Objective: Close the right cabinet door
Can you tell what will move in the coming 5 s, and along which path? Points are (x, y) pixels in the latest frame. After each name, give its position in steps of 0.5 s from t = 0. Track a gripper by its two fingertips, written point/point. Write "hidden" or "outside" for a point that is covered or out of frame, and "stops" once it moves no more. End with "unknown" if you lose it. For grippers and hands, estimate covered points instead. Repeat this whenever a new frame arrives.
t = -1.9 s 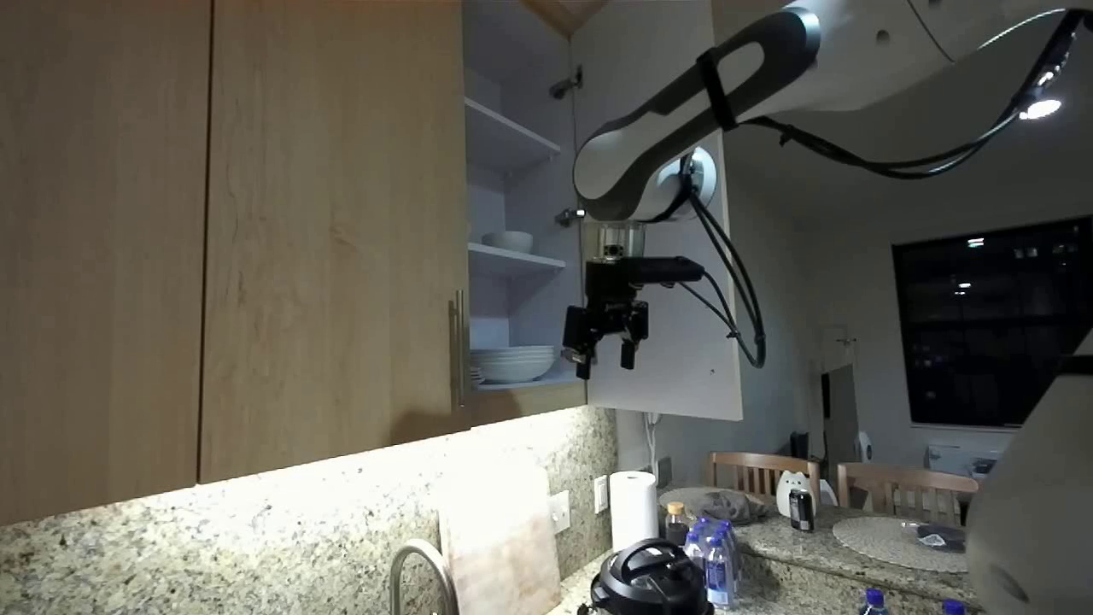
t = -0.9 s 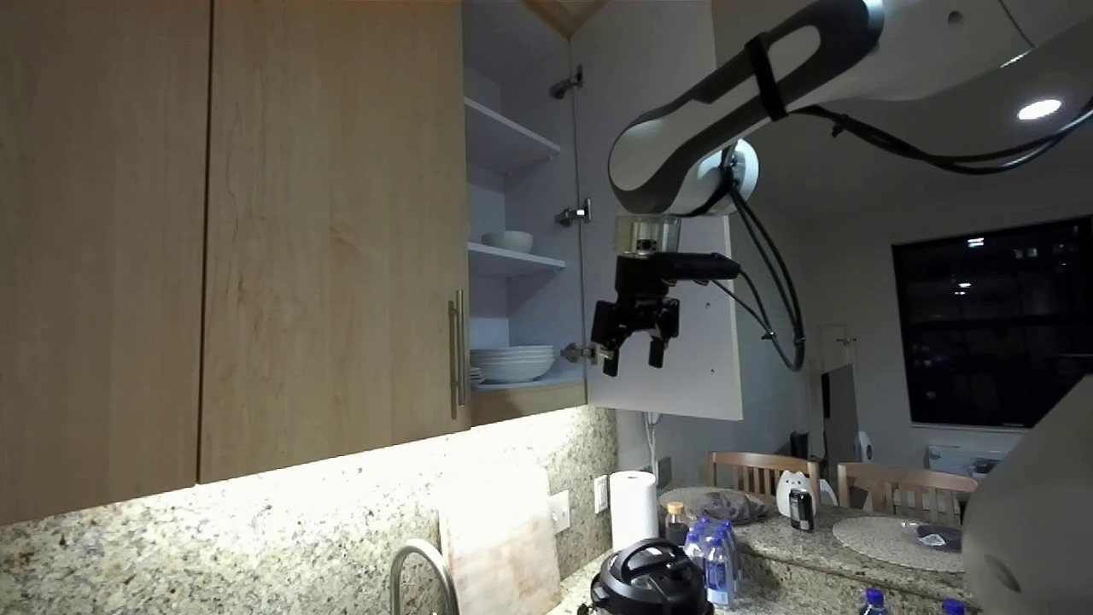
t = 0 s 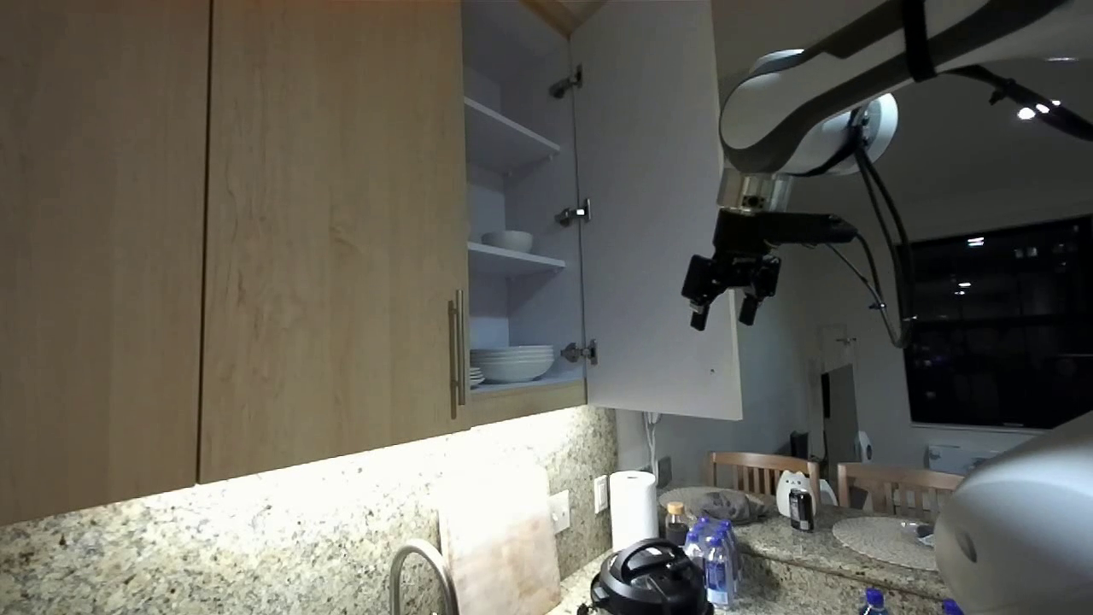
gripper: (743, 324)/(698, 329) (789, 311)/(760, 310) (797, 290)/(793, 290) (802, 278)/(797, 278) (774, 272)/(769, 272) (751, 263)/(748, 263) (737, 261)/(733, 260) (740, 257)/(737, 257) (737, 263)/(733, 263) stops

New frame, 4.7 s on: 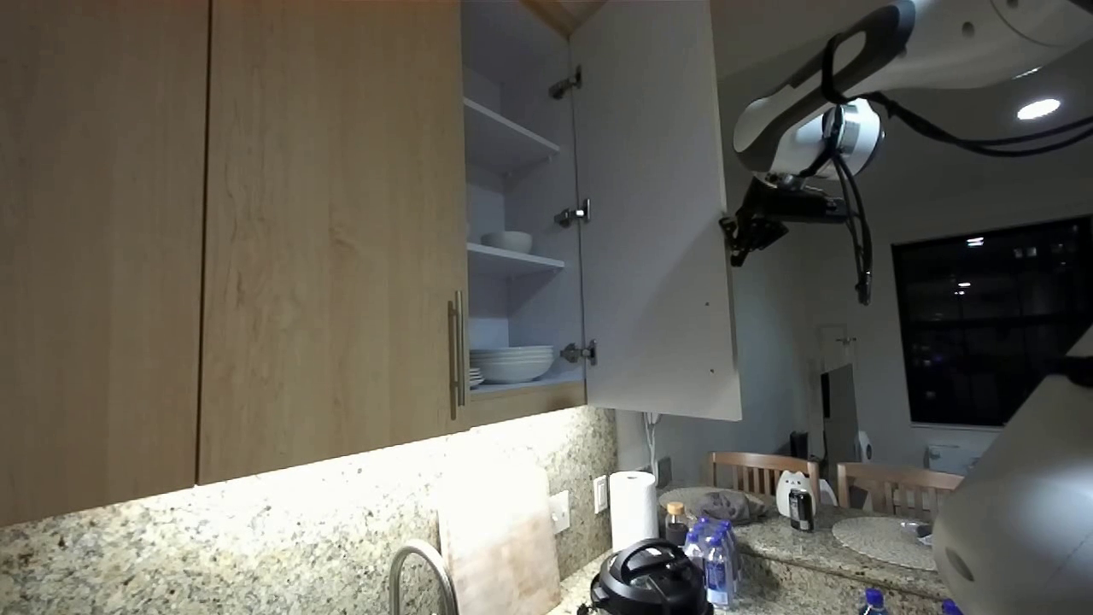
wooden cabinet door with metal handle: (651, 205) (649, 205) (644, 205) (639, 205) (633, 205) (621, 205) (601, 205) (580, 205) (564, 205) (551, 205) (544, 205)
gripper: (736, 264)/(733, 264) (730, 264)/(727, 264) (721, 263)/(718, 263) (710, 262)/(707, 262) (698, 261)/(695, 261) (679, 261)/(676, 261) (637, 261)/(633, 261) (602, 258)/(598, 258) (579, 252)/(576, 251) (546, 252)/(543, 251) (528, 252)/(525, 252)

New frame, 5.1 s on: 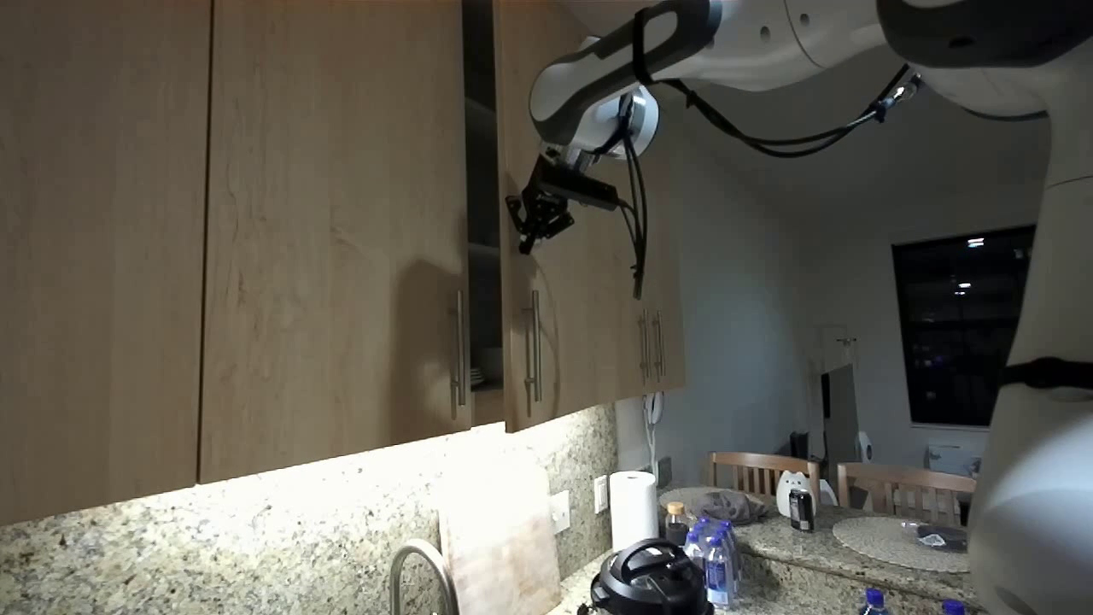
gripper: (526, 252)/(523, 251) (513, 253)/(510, 253) (497, 256)/(494, 255) (488, 257)/(485, 256) (498, 268)/(495, 267) (547, 299)/(544, 299) (599, 357)/(595, 357) (656, 359)/(653, 360) (692, 366)/(690, 367) (691, 363)/(689, 364) (665, 354)/(656, 359)

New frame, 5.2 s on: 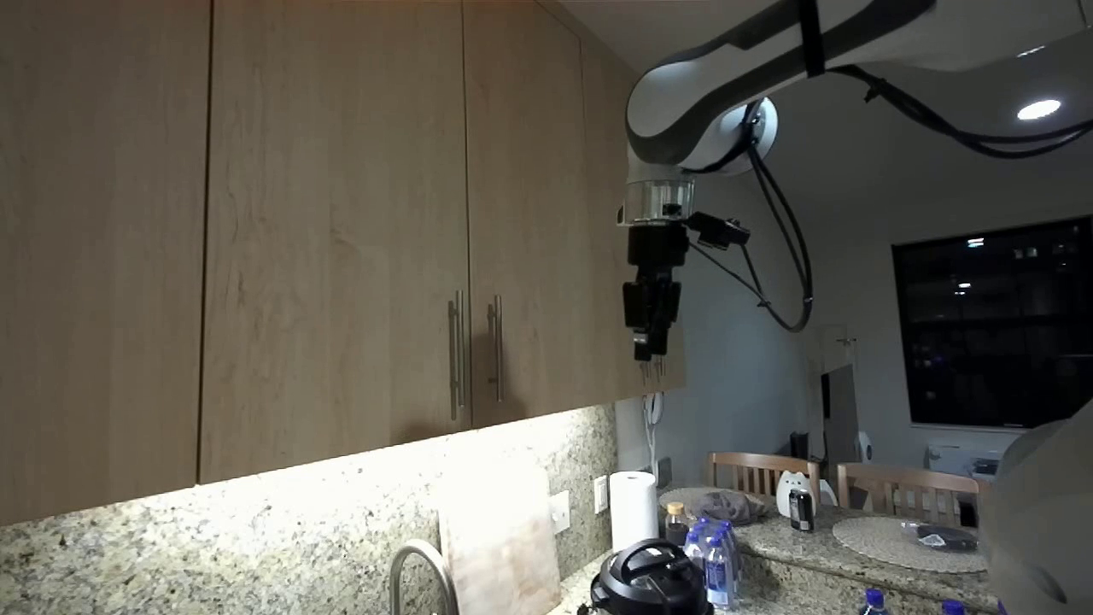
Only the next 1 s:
gripper: (659, 354)/(645, 359) (645, 363)/(610, 368) (642, 366)/(606, 370)

